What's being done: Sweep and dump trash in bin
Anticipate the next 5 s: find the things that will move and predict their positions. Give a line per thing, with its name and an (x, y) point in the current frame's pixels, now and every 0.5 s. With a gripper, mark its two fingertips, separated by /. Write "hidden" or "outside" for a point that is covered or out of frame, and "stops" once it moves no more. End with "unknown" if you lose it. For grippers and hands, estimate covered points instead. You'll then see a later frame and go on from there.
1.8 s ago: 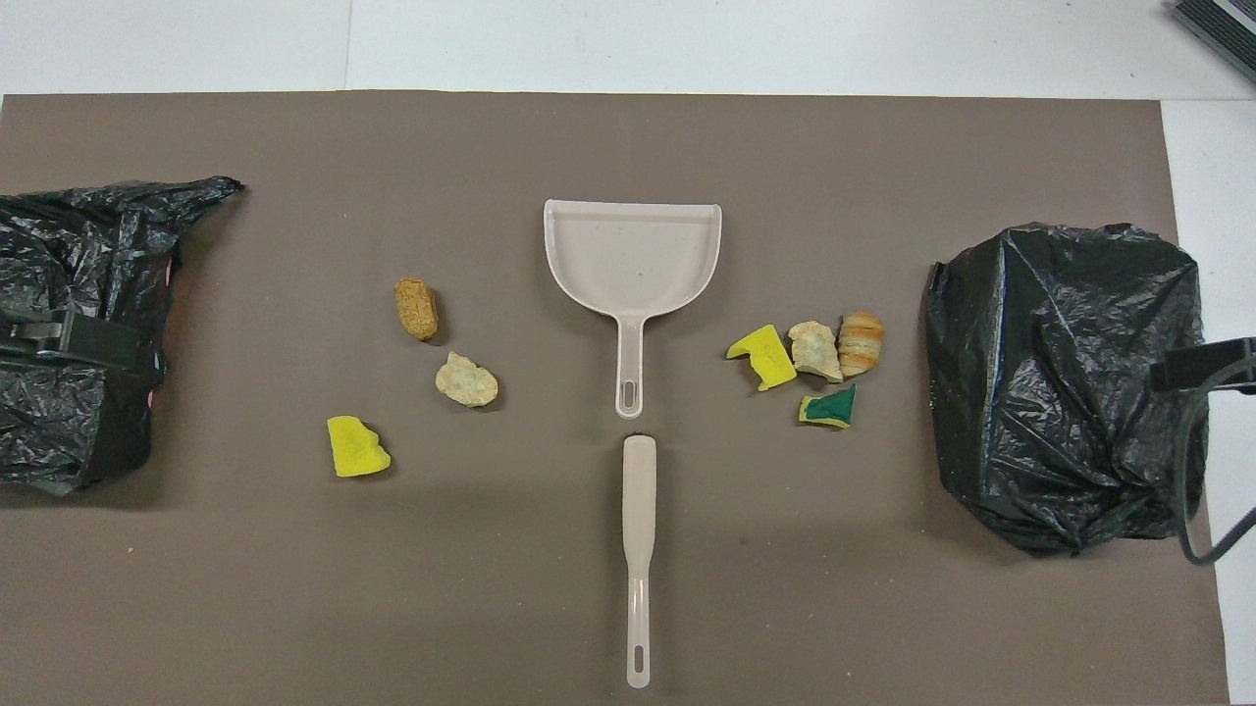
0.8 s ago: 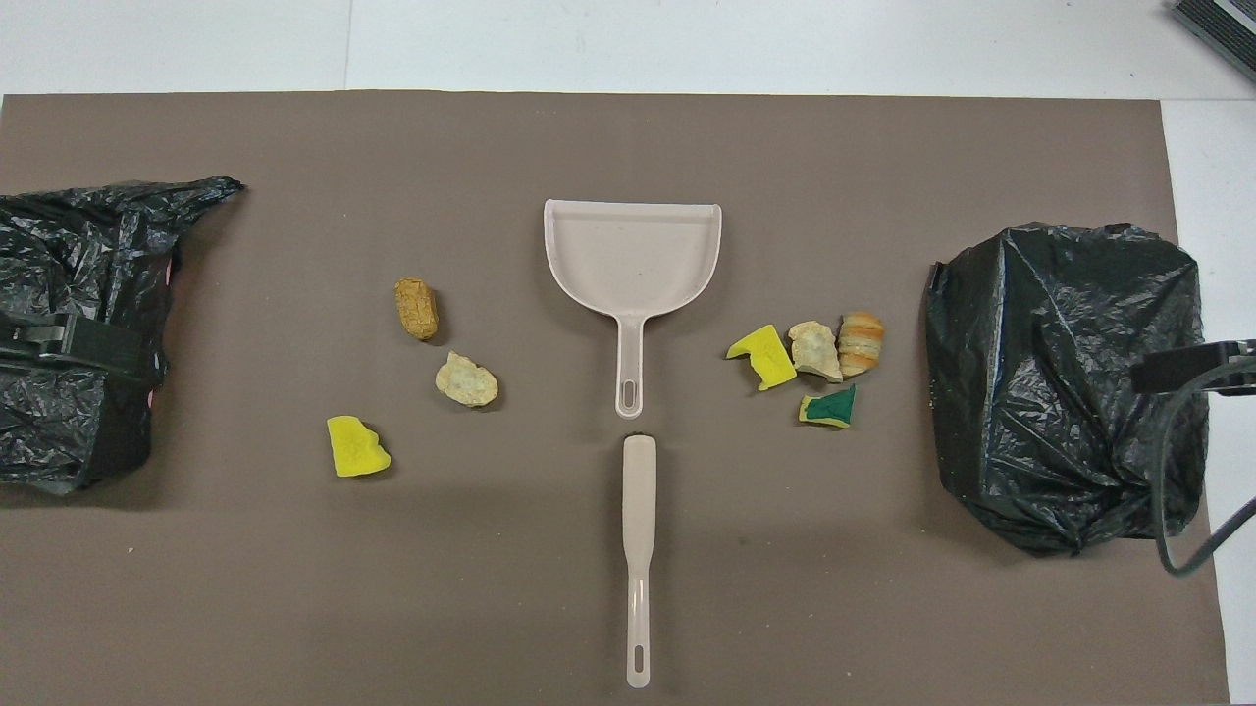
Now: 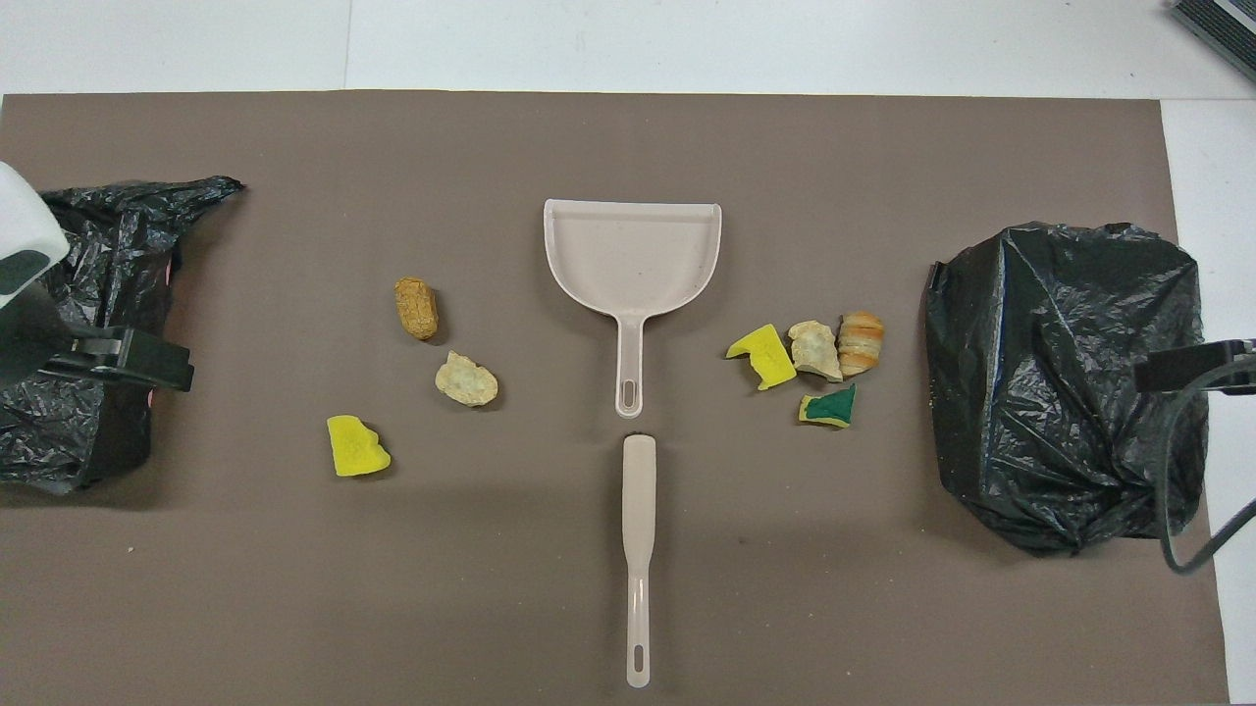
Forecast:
beige hand brush: (638, 555) (638, 555) (638, 555) (638, 555) (638, 555) (638, 555) (638, 555) (628, 547) (579, 518) (468, 462) (354, 470)
robot's left gripper: (178, 376)/(69, 369) (323, 416)/(221, 400) (438, 470)/(340, 454) (575, 508)/(484, 499) (663, 566)/(583, 557) (675, 605)/(600, 594) (668, 599)/(624, 597) (649, 593)/(629, 592) (593, 551)/(571, 552) (491, 484)/(470, 490) (390, 507)/(370, 520)
robot's right gripper: outside/(1147, 375) (1252, 385)/(1135, 390) (1254, 387)/(1138, 391) (1253, 383)/(1137, 388) (1254, 384)/(1139, 388) outside/(1141, 389) outside/(1141, 389) outside/(1141, 389) outside/(1142, 391) (1192, 388)/(1080, 393) (980, 337)/(884, 339)

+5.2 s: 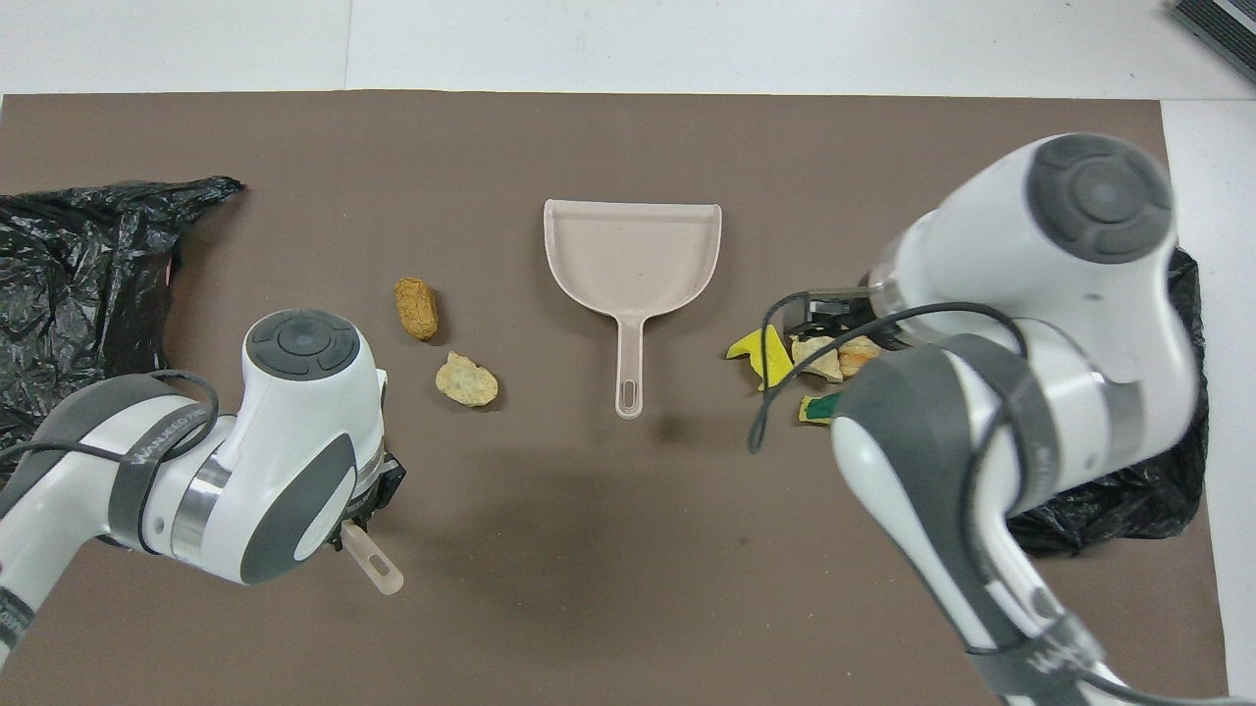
beige dustpan: (632, 271) (632, 271) (632, 271) (633, 271) (640, 272) (652, 271) (655, 328) (625, 387) (588, 402) (573, 404) (573, 404)
beige hand brush: (310, 488) (330, 504) (376, 472) (377, 431) (336, 406) (340, 396) (345, 391) (349, 391) (353, 392) (372, 399) (455, 428)
brown bread nugget: (416, 308) (416, 308) (416, 308) (416, 308) (416, 308) (416, 308) (416, 308) (416, 308) (416, 308) (428, 310) (489, 319)
pale pastry piece: (467, 380) (467, 380) (467, 380) (467, 380) (467, 380) (467, 380) (467, 380) (467, 380) (467, 380) (475, 379) (522, 375)
yellow sponge chunk: hidden (359, 447) (405, 411) (416, 383) (406, 386) (406, 386) (406, 386) (406, 386) (405, 390) (420, 396) (504, 421)
robot's left gripper: (356, 526)/(336, 540) (368, 543)/(348, 556) (407, 508)/(387, 516) (405, 468)/(385, 475) (352, 447)/(331, 451) (357, 435)/(336, 439) (358, 433)/(338, 434) (361, 433)/(341, 434) (364, 435)/(344, 434) (377, 436)/(358, 436) (471, 469)/(451, 470)
robot's right gripper: (884, 332)/(796, 329) (711, 354)/(635, 343) (675, 357)/(602, 354) (675, 362)/(605, 361) (650, 365)/(626, 364) (686, 344)/(663, 353) (758, 401)/(744, 422) (733, 419)/(724, 442) (705, 433)/(696, 455) (682, 444)/(671, 466) (682, 444)/(671, 466)

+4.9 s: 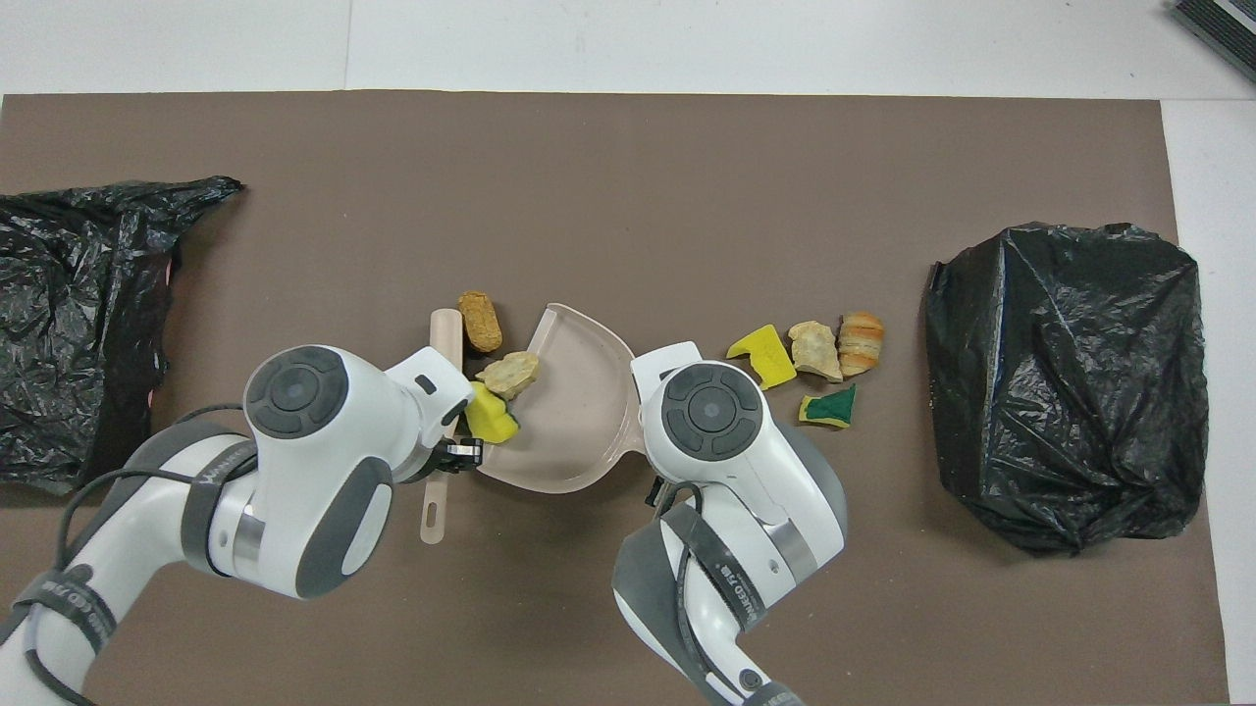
beige dustpan: (573, 404) (573, 404) (573, 404) (573, 404) (573, 404) (573, 404) (573, 404) (573, 404) (576, 395) (634, 316) (808, 267)
beige hand brush: (440, 420) (522, 461) (477, 439) (421, 373) (481, 403) (494, 431) (512, 450) (441, 411) (378, 387) (372, 391) (460, 445)
brown bread nugget: (479, 322) (530, 306) (510, 320) (510, 322) (532, 317) (545, 325) (550, 329) (552, 329) (556, 318) (618, 229) (789, 173)
pale pastry piece: (508, 375) (579, 377) (559, 382) (559, 382) (561, 383) (572, 386) (581, 393) (580, 396) (580, 386) (640, 306) (816, 259)
yellow sponge chunk: (489, 414) (569, 451) (555, 453) (555, 453) (555, 453) (557, 454) (564, 456) (561, 457) (559, 444) (611, 367) (781, 327)
robot's left gripper: (448, 459)/(429, 459) (536, 501)/(517, 501) (483, 474)/(462, 475) (425, 407)/(404, 406) (492, 453)/(472, 449) (487, 480)/(467, 475) (526, 527)/(505, 521) (444, 456)/(421, 453) (382, 427)/(360, 429) (393, 431)/(371, 435) (479, 484)/(458, 488)
robot's right gripper: (682, 444)/(671, 466) (682, 444)/(671, 466) (682, 444)/(671, 466) (682, 445)/(672, 467) (682, 445)/(672, 467) (683, 446)/(672, 468) (683, 446)/(672, 468) (683, 446)/(672, 468) (683, 445)/(672, 467) (750, 370)/(736, 392) (939, 328)/(926, 354)

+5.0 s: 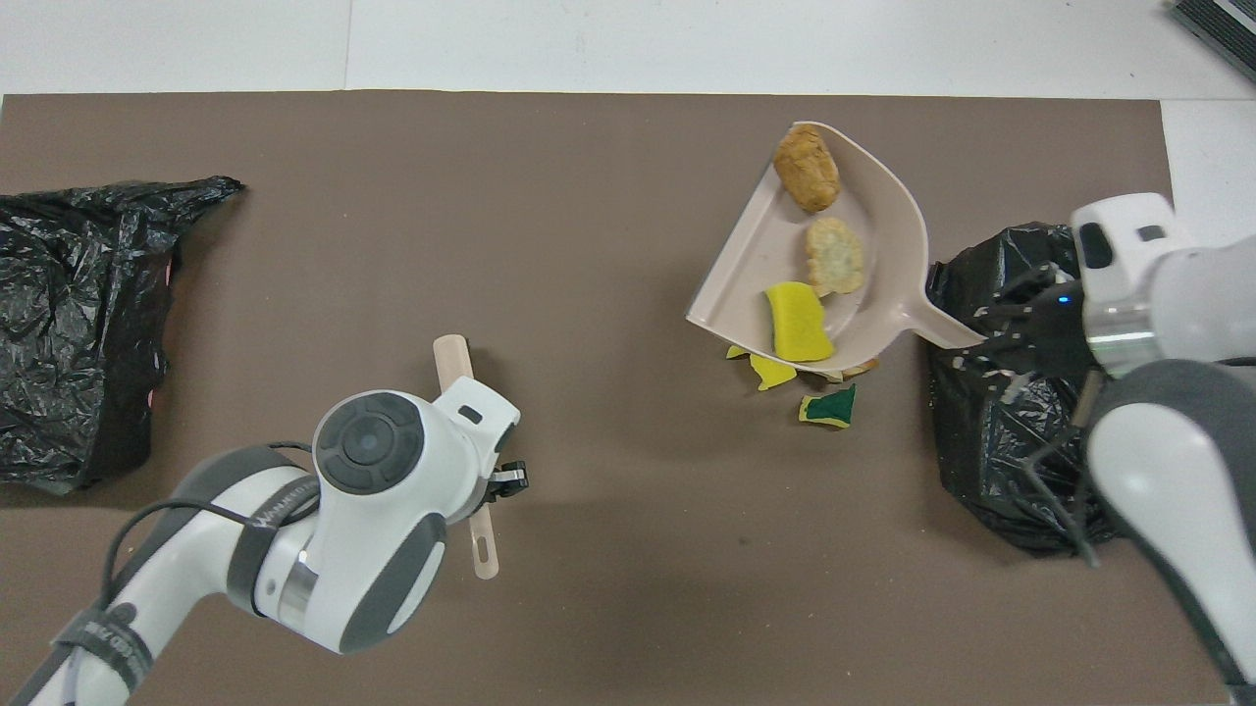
beige dustpan: (826, 263) (1115, 322) (1173, 374) (1195, 408) (1205, 421) (1203, 419) (1202, 416) (1208, 416) (1219, 416) (1189, 400) (1100, 366)
beige hand brush: (469, 451) (549, 530) stops
brown bread nugget: (807, 169) (1127, 249) (1185, 301) (1174, 333) (1147, 351) (1138, 349) (1103, 350) (1089, 353) (1078, 354) (1075, 353) hidden
pale pastry piece: (834, 255) (1142, 326) (1215, 369) (1199, 390) (1128, 404) (1034, 393) (1020, 386) (1020, 386) (1020, 386) (1020, 386) hidden
yellow sponge chunk: (799, 324) (1092, 387) (1168, 437) (1195, 465) (1208, 476) (1198, 470) (1174, 469) (1139, 469) (1112, 468) stops
robot's left gripper: (492, 492)/(472, 497) (574, 568)/(555, 573) (580, 568)/(532, 581) (558, 486)/(487, 513) (471, 371)/(393, 392) (303, 326)/(215, 337) (223, 325)/(127, 327) stops
robot's right gripper: (971, 330)/(959, 356) (1251, 389)/(1242, 416) outside outside outside outside outside outside outside outside outside

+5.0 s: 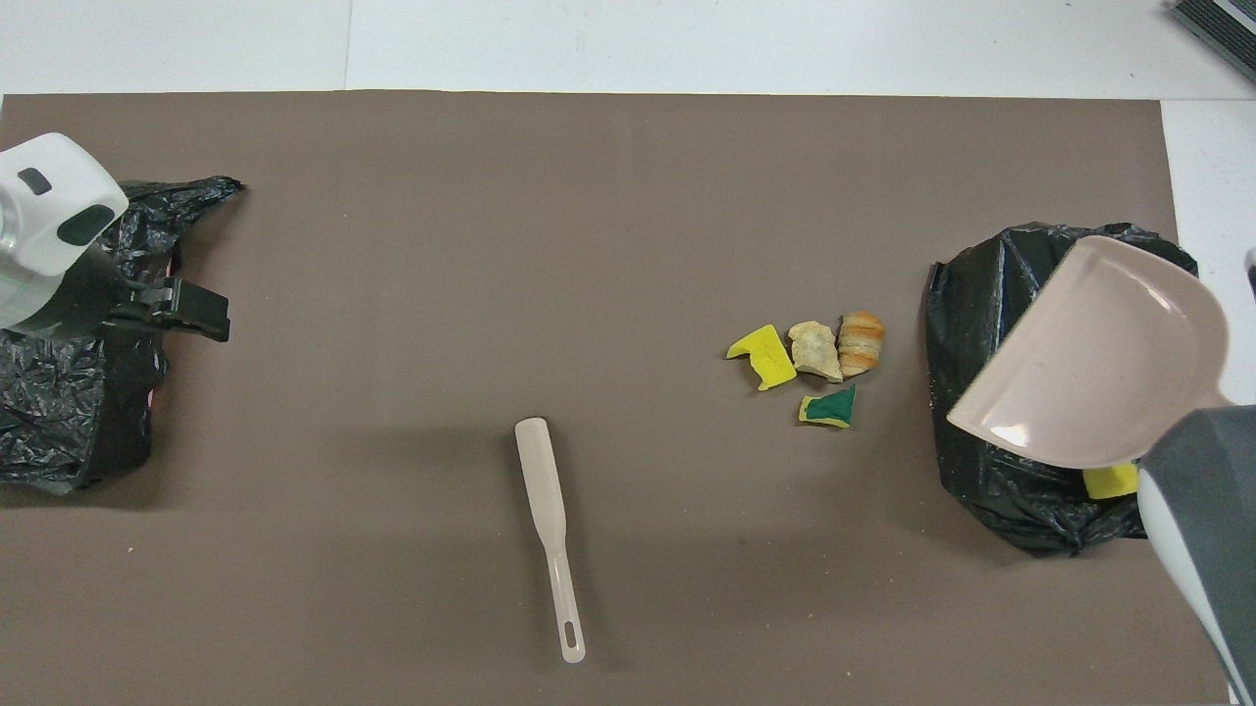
beige dustpan: (1109, 369) (916, 302) (699, 271) (565, 268) (555, 277) stops
robot's left gripper: (218, 328)/(120, 331) (218, 328)/(120, 331) (218, 328)/(120, 331) (218, 328)/(120, 331) (219, 329)/(121, 331) (223, 329)/(125, 331) (245, 321)/(149, 321) (359, 302)/(272, 301) (509, 327)/(431, 316) (582, 373)/(508, 363) (573, 381)/(528, 377)
robot's right gripper: outside (1005, 413)/(973, 429) (723, 382)/(695, 387) (565, 373)/(539, 372) (563, 374)/(538, 373) (573, 357)/(510, 358) (621, 441)/(535, 457) (656, 543)/(579, 577) (618, 573)/(547, 609) (599, 582)/(531, 615) (574, 590)/(554, 600)

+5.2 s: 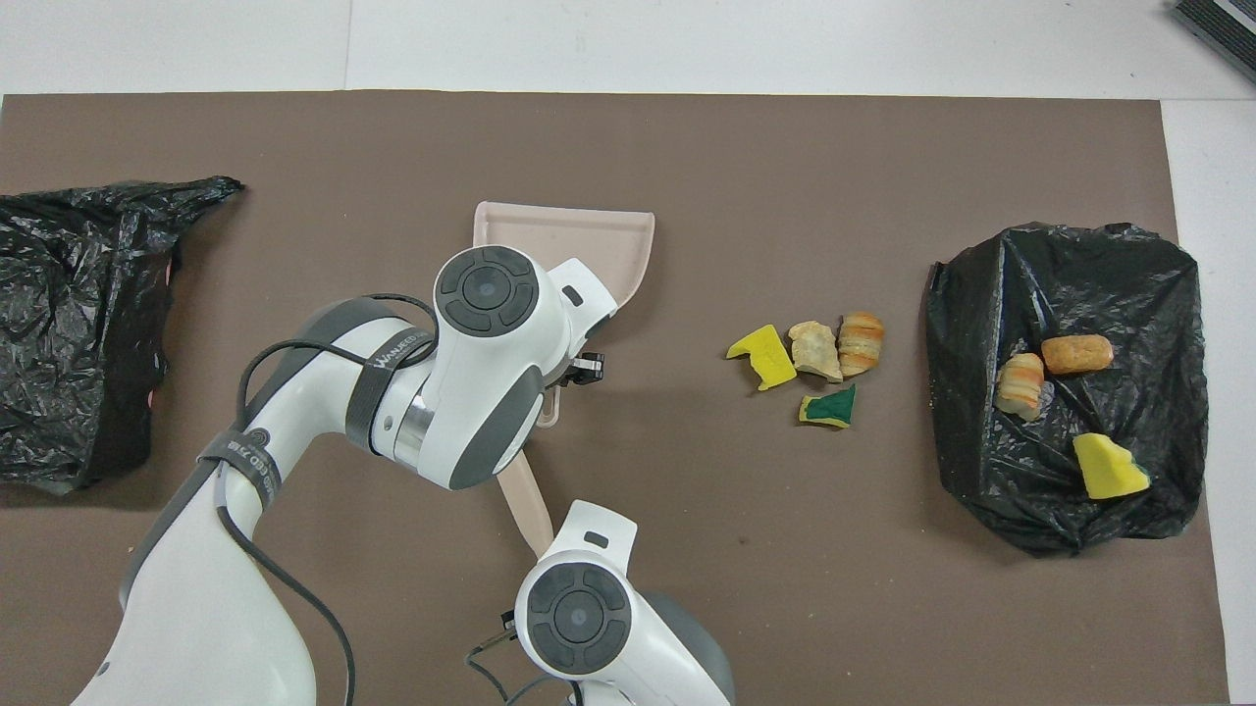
beige dustpan: (561, 277) (509, 253) (487, 265) (464, 268) (488, 290) (542, 348) (584, 390) (605, 399) (616, 404) stops
beige hand brush: (540, 535) (611, 529) (790, 460) (917, 391) (890, 393) (841, 414) (791, 433) (738, 446) (761, 446) (795, 430) (769, 422)
notched yellow sponge piece: (763, 355) (763, 355) (763, 355) (763, 355) (761, 355) (735, 360) (690, 367) (639, 373) (613, 377) stops
pale bread piece: (814, 351) (814, 351) (814, 351) (814, 351) (811, 353) (780, 367) (734, 386) (692, 401) (669, 410) stops
striped croissant piece: (860, 343) (860, 343) (860, 343) (860, 343) (848, 350) (812, 367) (771, 383) (735, 394) (715, 400) stops
green and yellow sponge piece: (828, 408) (828, 408) (828, 408) (828, 408) (827, 409) (801, 423) (758, 440) (716, 450) (746, 446) (804, 428) (801, 420)
robot's left gripper: (562, 375)/(538, 373) (498, 341)/(473, 339) (442, 359)/(417, 352) (373, 349)/(354, 333) (369, 346)/(357, 325) (438, 400)/(432, 376) (469, 434)/(464, 409) (485, 448)/(481, 423) (508, 438)/(504, 413) stops
robot's right gripper: (574, 590)/(554, 599) (638, 598)/(615, 607) (814, 552)/(788, 555) (937, 446)/(912, 447) (905, 446)/(883, 448) (859, 479)/(838, 480) (787, 498)/(766, 500) (717, 523)/(696, 523) (786, 518)/(762, 521) (843, 464)/(822, 469) (741, 503)/(721, 505)

